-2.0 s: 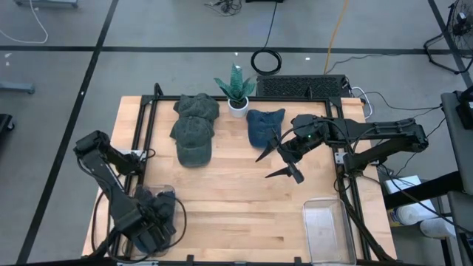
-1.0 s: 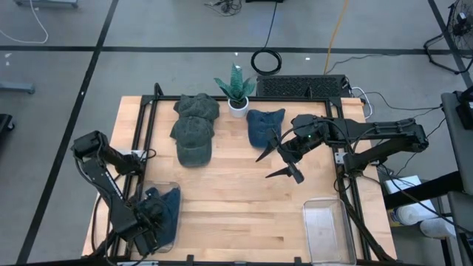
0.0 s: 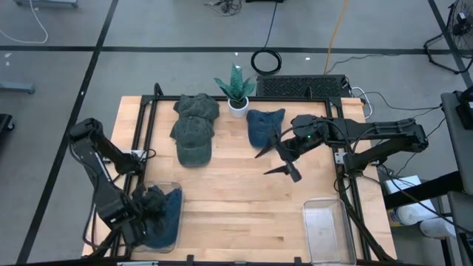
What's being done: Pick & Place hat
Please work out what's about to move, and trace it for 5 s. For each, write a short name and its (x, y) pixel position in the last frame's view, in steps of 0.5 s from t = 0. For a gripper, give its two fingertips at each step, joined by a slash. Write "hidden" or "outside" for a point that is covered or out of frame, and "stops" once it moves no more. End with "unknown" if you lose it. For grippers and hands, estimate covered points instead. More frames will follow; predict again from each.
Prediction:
blue baseball cap: (265, 128) (265, 128) (265, 128) (265, 128) (265, 128) (265, 128) (268, 134) (268, 145) stops
robot's left gripper: (163, 205)/(167, 211) (185, 170)/(189, 178) (195, 140)/(200, 146) (224, 123)/(226, 130) (228, 119)/(229, 126) (230, 114)/(231, 122) stops
robot's right gripper: (263, 173)/(256, 158) (255, 144)/(256, 130) (263, 125)/(266, 113) (267, 128)/(269, 117) (267, 130)/(270, 120) (265, 126)/(269, 116) (272, 138)/(275, 128) (268, 145)/(270, 135) stops

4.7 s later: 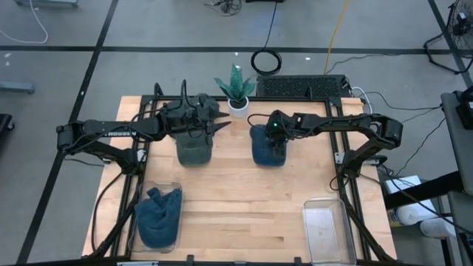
blue baseball cap: (268, 145) (268, 145) (268, 145) (268, 145) (268, 144) (268, 143) (268, 143) (267, 143) (265, 144) (261, 145) (257, 147)
robot's right gripper: (268, 145)/(270, 137) (269, 143)/(269, 138) (269, 145)/(271, 138) (269, 146)/(271, 139) (269, 144)/(270, 139) (269, 142)/(269, 141) (269, 142)/(269, 141) (268, 141)/(268, 141) (267, 140)/(267, 140) (265, 138)/(265, 138) (262, 143)/(262, 143)

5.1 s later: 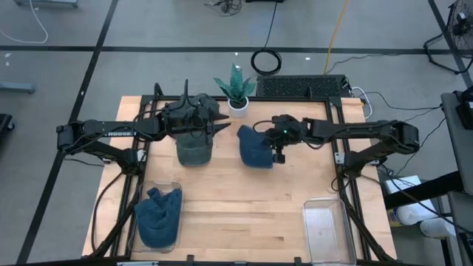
blue baseball cap: (256, 147) (256, 147) (255, 146) (263, 142) (267, 140) (263, 146) (266, 171) (265, 173) (263, 171) stops
robot's left gripper: (229, 117)/(231, 123) (229, 117)/(231, 124) (229, 119)/(230, 125) (229, 118)/(230, 125) (229, 118)/(230, 125) (229, 124)/(230, 131) (234, 152)/(232, 159) (242, 163)/(240, 170) (244, 160)/(242, 168) (244, 153)/(243, 166) (245, 149)/(243, 167)
robot's right gripper: (262, 143)/(262, 143) (261, 147)/(261, 147) (263, 143)/(263, 143) (274, 138)/(274, 138) (279, 136)/(279, 136) (274, 140)/(274, 140) (276, 165)/(276, 165) (271, 163)/(271, 163) (271, 163)/(271, 163) (271, 163)/(271, 163) (271, 168)/(271, 168)

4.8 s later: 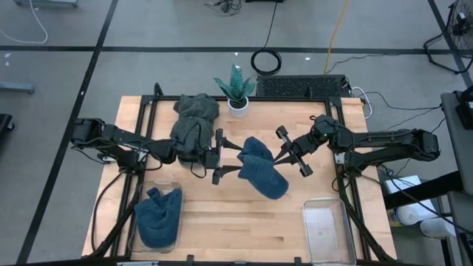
blue baseball cap: (262, 169) (260, 172) (258, 175) (254, 173) (246, 165) (238, 157) (223, 174) (209, 201) (210, 202) (212, 201) (214, 192)
robot's left gripper: (245, 150)/(243, 168) (244, 150)/(243, 167) (244, 158)/(241, 174) (243, 160)/(240, 174) (243, 158)/(243, 159) (235, 140)/(236, 140) (239, 169)/(239, 170) (214, 185)/(214, 185) (208, 194)/(208, 194) (214, 198)/(214, 198) (209, 193)/(209, 193)
robot's right gripper: (271, 163)/(271, 163) (271, 172)/(271, 172) (268, 171)/(268, 171) (266, 168)/(266, 168) (264, 168)/(264, 168) (257, 154)/(256, 147) (256, 135)/(258, 126) (257, 154)/(254, 144) (241, 166)/(236, 157) (244, 181)/(238, 172) (236, 175)/(232, 166)

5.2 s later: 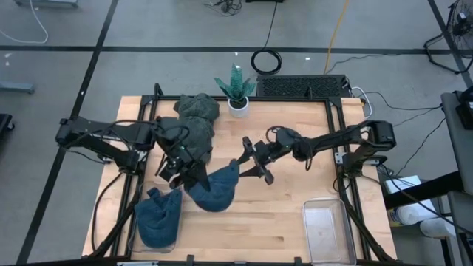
blue baseball cap: (214, 188) (213, 194) (212, 194) (213, 195) (217, 198) (220, 200) (222, 200) stops
robot's left gripper: (209, 191)/(209, 191) (215, 182)/(215, 182) (212, 182)/(212, 182) (220, 185)/(220, 185) (217, 192)/(217, 192) (218, 190)/(218, 190) (220, 186)/(220, 186) (231, 149)/(228, 159) (223, 122)/(222, 146) (234, 155)/(228, 174) (229, 169)/(220, 186)
robot's right gripper: (237, 176)/(232, 167) (239, 183)/(232, 175) (239, 182)/(232, 175) (237, 187)/(231, 179) (238, 183)/(231, 174) (242, 192)/(234, 184) (243, 199)/(242, 198) stops

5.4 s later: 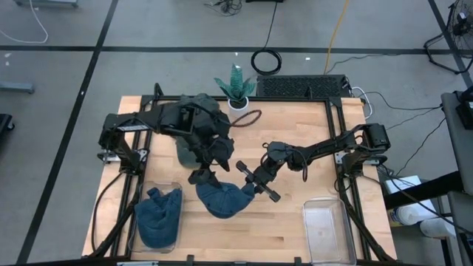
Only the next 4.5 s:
blue baseball cap: (225, 198) (227, 198) (225, 195) (223, 180) (208, 164) (183, 170) (167, 194) (154, 206) (147, 217) (146, 230)
robot's left gripper: (229, 172)/(220, 189) (229, 186)/(219, 203) (227, 188)/(224, 193) (213, 179)/(213, 180) (190, 158)/(190, 159) (184, 165)/(184, 166) (167, 186)/(167, 187) (148, 218)/(148, 219) (140, 232)/(140, 233) (145, 235)/(145, 237)
robot's right gripper: (240, 201)/(240, 201) (240, 201)/(240, 201) (240, 201)/(240, 201) (237, 197)/(233, 191) (255, 199)/(243, 184) (255, 197)/(243, 179) stops

